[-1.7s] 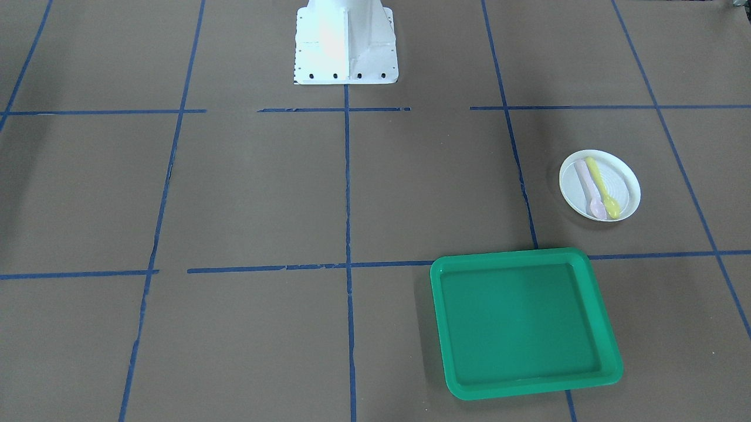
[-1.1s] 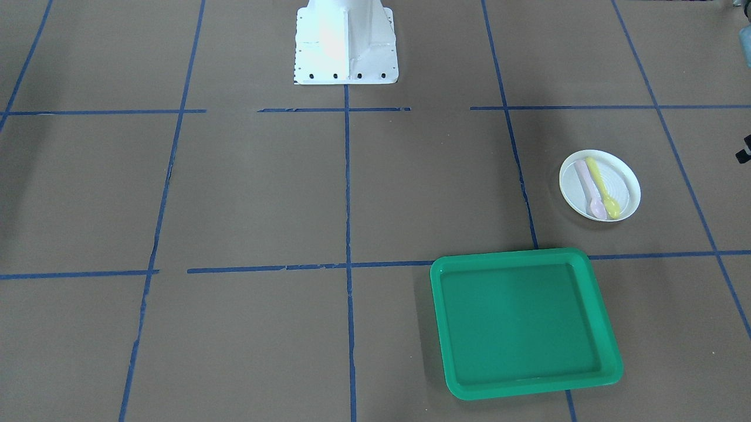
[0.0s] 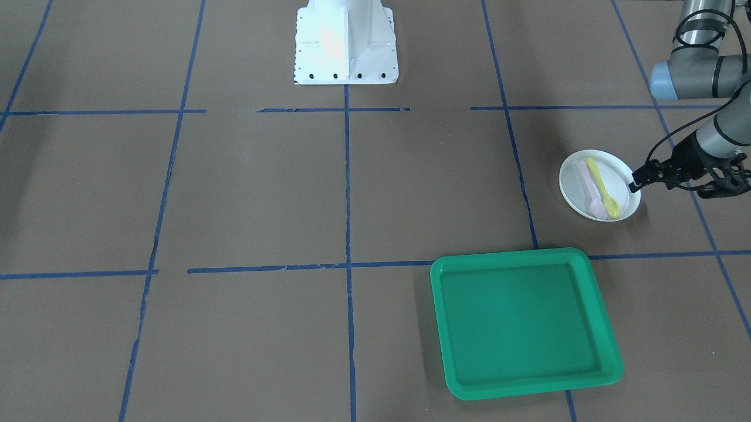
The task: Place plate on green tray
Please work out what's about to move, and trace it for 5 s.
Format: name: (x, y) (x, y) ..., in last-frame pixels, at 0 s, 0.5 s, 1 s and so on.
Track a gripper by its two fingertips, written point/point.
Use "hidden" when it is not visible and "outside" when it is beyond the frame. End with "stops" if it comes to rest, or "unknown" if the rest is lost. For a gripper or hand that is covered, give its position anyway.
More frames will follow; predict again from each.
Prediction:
white plate: (600, 185) (600, 185) (600, 185) (600, 185) (597, 181) (594, 175) (589, 186) (582, 203) (566, 246) (549, 289) (536, 320)
yellow plastic spoon: (603, 190) (603, 190) (603, 190) (603, 190) (601, 186) (599, 181) (594, 191) (588, 208) (571, 249) (555, 290) (542, 320)
pink plastic spoon: (591, 192) (591, 192) (591, 192) (591, 192) (589, 189) (586, 185) (580, 195) (573, 212) (559, 256) (544, 301) (533, 333)
robot's left gripper: (664, 187)/(630, 189) (651, 186)/(617, 188) (643, 188)/(618, 189) (638, 189)/(621, 189) (627, 187)/(626, 187) (629, 177)/(628, 177) (631, 166)/(630, 166) (618, 204)/(617, 204) (601, 260)/(600, 260) (579, 289)/(578, 289) (564, 293)/(563, 294)

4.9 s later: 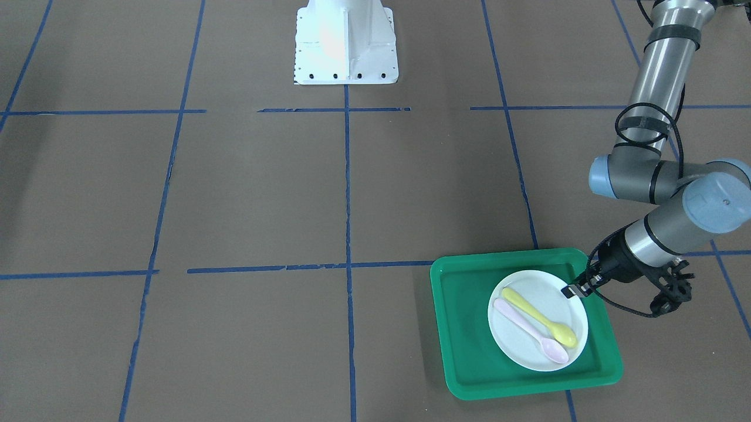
robot's left gripper: (566, 294)/(566, 294) (565, 287)/(556, 293) (603, 269)/(576, 277) (682, 264)/(641, 261) outside/(731, 234) outside outside outside stops

